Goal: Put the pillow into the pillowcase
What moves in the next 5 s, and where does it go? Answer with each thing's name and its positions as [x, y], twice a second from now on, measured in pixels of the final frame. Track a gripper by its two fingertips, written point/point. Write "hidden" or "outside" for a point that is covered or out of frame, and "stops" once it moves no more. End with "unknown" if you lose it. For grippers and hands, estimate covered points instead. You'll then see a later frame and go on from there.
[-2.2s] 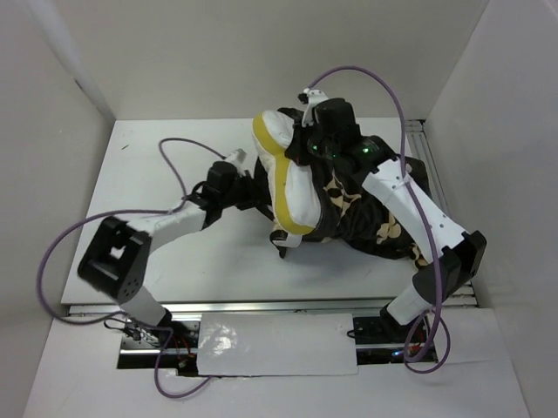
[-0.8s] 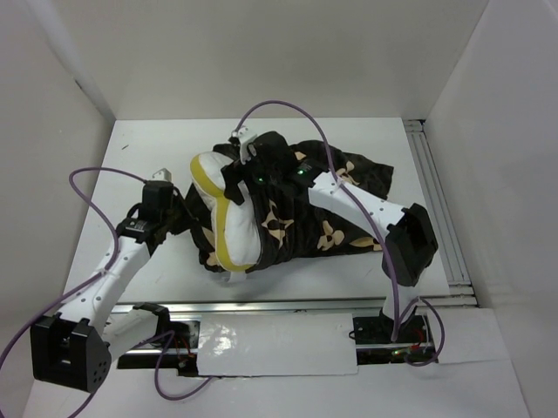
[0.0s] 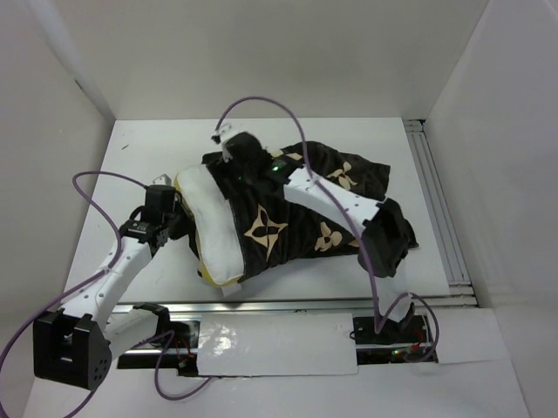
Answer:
white pillow with yellow band: [252, 218] [252, 219] [255, 214] [262, 209] [268, 211] [268, 217] [266, 220] [266, 218] [265, 216] [271, 206] [285, 198]
black pillowcase with tan flowers: [294, 211] [298, 210] [298, 205] [300, 202] [304, 207] [305, 211] [307, 214] [301, 210] [305, 210] [300, 210] [293, 209]
robot's left gripper: [193, 224]/[193, 223] [192, 227]/[192, 227] [199, 219]/[199, 219] [215, 204]/[215, 204] [217, 217]/[217, 217] [217, 221]/[217, 221] [211, 227]/[211, 227] [213, 219]/[213, 219] [216, 216]/[216, 216] [208, 225]/[208, 224] [197, 230]/[197, 230]
robot's right gripper: [220, 187]/[242, 172] [243, 197]/[258, 189] [231, 189]/[231, 189] [200, 178]/[200, 178] [228, 180]/[252, 165] [207, 209]/[229, 188] [228, 204]/[234, 200] [225, 206]/[244, 182] [215, 216]/[238, 192] [235, 194]/[236, 194] [277, 173]/[277, 173]

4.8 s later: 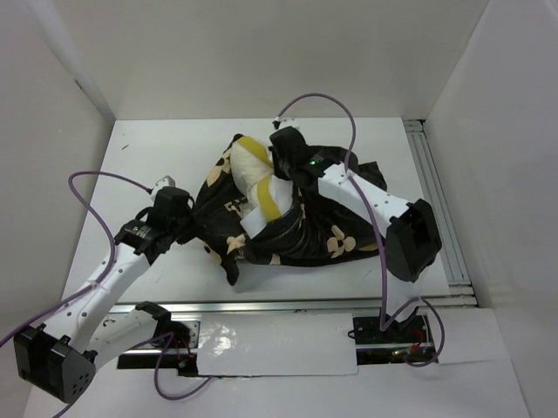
white pillow with yellow band: [287, 191] [282, 209] [288, 207] [298, 197] [313, 185] [319, 169] [317, 168] [301, 180] [291, 201] [295, 207] [312, 183]
black pillowcase with tan flowers: [291, 207] [297, 211] [313, 206] [325, 201] [344, 191] [345, 183] [345, 181] [325, 188] [324, 198] [334, 196] [343, 187]
robot's left gripper: [200, 226]/[200, 226] [201, 240]/[205, 238] [209, 215]/[228, 210] [239, 221]/[260, 220] [263, 207]/[286, 205] [277, 207]/[299, 208] [285, 192]/[298, 192] [241, 199]/[241, 199] [205, 211]/[205, 211] [172, 181]/[172, 181] [207, 208]/[223, 201]
robot's right gripper: [281, 169]/[281, 169] [264, 191]/[264, 191] [262, 195]/[262, 195] [269, 176]/[269, 176] [281, 164]/[281, 164] [300, 130]/[300, 130] [299, 132]/[299, 132] [279, 153]/[280, 153] [272, 186]/[272, 186] [262, 216]/[262, 216] [290, 160]/[291, 160]

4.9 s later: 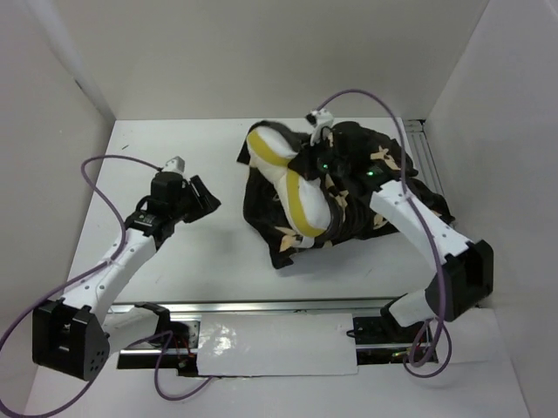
white pillow with yellow band: [311, 184] [314, 179] [315, 174] [319, 171] [322, 176] [320, 171] [320, 169] [318, 177] [311, 191] [303, 203] [296, 202]
black pillowcase with tan flowers: [343, 187] [343, 182] [347, 180] [350, 177] [350, 180] [351, 178] [353, 176] [350, 179] [340, 185] [330, 190] [326, 189]
robot's left gripper: [204, 208]/[219, 200] [259, 205]/[278, 204] [268, 203]/[293, 198] [278, 187]/[284, 184] [227, 185]/[227, 185] [262, 194]/[284, 191] [264, 186]/[291, 179] [277, 177]/[277, 177] [220, 179]/[220, 179] [213, 181]/[213, 181] [215, 175]/[215, 175]
robot's right gripper: [288, 164]/[289, 164] [288, 159]/[288, 159] [289, 151]/[289, 151] [295, 145]/[295, 145] [302, 154]/[302, 154] [296, 147]/[296, 147] [294, 145]/[294, 145] [296, 148]/[297, 148] [286, 190]/[286, 190] [282, 200]/[283, 200] [267, 207]/[267, 207]

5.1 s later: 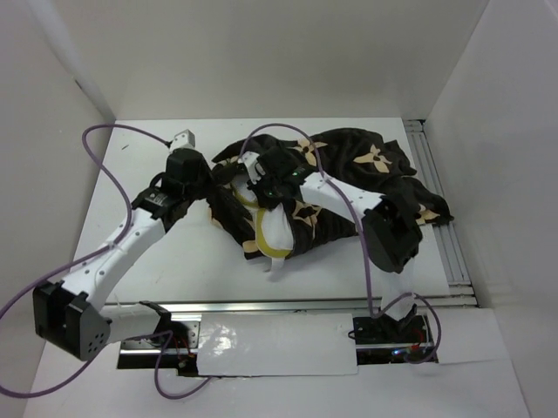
white pillow with yellow band: [295, 202] [297, 196] [300, 185] [300, 178] [299, 177] [304, 181] [305, 183] [305, 183] [303, 182] hidden hidden
black pillowcase with tan flowers: [325, 188] [325, 188] [332, 180] [334, 176] [331, 175] [329, 179] [328, 179] [327, 178] [324, 178] [308, 175] [295, 183]
robot's left gripper: [216, 177]/[216, 177] [216, 182]/[216, 182] [231, 189]/[231, 189] [244, 207]/[244, 207] [244, 176]/[244, 176] [216, 186]/[243, 175] [232, 193]/[251, 187] [256, 212]/[260, 211] [256, 196]/[256, 196] [248, 185]/[248, 185] [232, 189]/[232, 189]
robot's right gripper: [263, 205]/[264, 205] [265, 191]/[265, 191] [272, 164]/[272, 164] [277, 149]/[277, 149] [269, 154]/[269, 155] [258, 155]/[283, 162] [270, 168]/[297, 170] [277, 204]/[294, 199] [269, 208]/[279, 205] [248, 192]/[249, 192] [226, 204]/[231, 203]

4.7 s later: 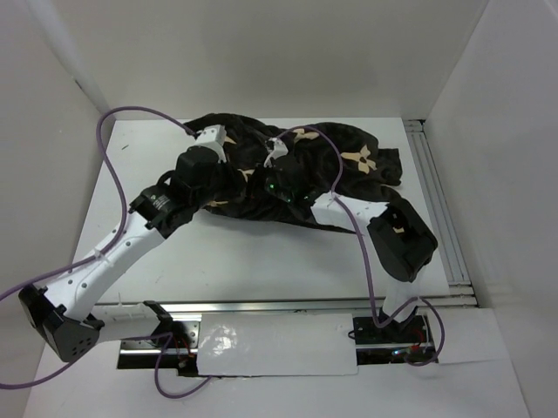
black pillowcase with tan flowers: [301, 174] [291, 187] [290, 188] [292, 188] [283, 181] [275, 175] [274, 178] [274, 182] [276, 183] [281, 185] [283, 187]
robot's left gripper: [245, 182]/[245, 182] [225, 198]/[225, 198] [207, 204]/[237, 195] [210, 183]/[235, 176] [221, 159]/[221, 159] [214, 136]/[220, 133] [177, 158]/[201, 147] [208, 182]/[226, 180] [222, 180]/[222, 180] [243, 156]/[243, 156] [248, 182]/[263, 180]
robot's right gripper: [240, 183]/[240, 183] [235, 212]/[249, 209] [267, 181]/[287, 177] [248, 175]/[266, 171] [249, 158]/[249, 158] [237, 121]/[237, 121] [243, 154]/[243, 154] [241, 147]/[241, 147] [243, 142]/[243, 142] [243, 143]/[243, 143] [246, 138]/[246, 138]

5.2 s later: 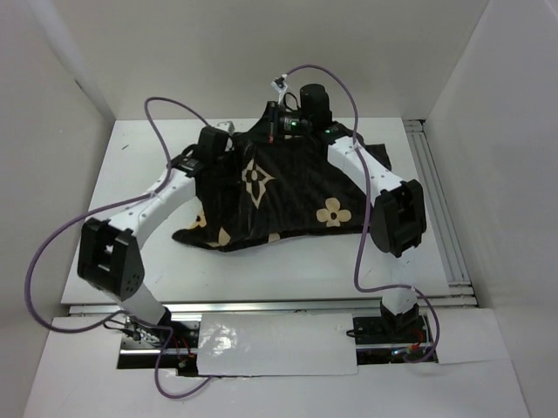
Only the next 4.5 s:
black pillowcase with tan flowers: [283, 186] [277, 192] [283, 192] [283, 192] [282, 190] [282, 187] [275, 96] [283, 189] [286, 204] [286, 205]
robot's left gripper: [226, 179]/[254, 175] [158, 194]/[186, 178] [161, 199]/[185, 182] [162, 180]/[183, 162] [195, 171]/[195, 171] [194, 164]/[194, 163] [152, 86]/[152, 86] [157, 239]/[176, 216] [141, 216]/[158, 190] [182, 217]/[206, 200]
robot's right gripper: [244, 137]/[244, 137] [239, 144]/[239, 144] [191, 184]/[212, 174] [270, 113]/[299, 109] [335, 118]/[359, 125] [332, 134]/[333, 135] [374, 53]/[375, 53] [376, 183]/[397, 196] [414, 147]/[441, 166] [374, 178]/[399, 192]

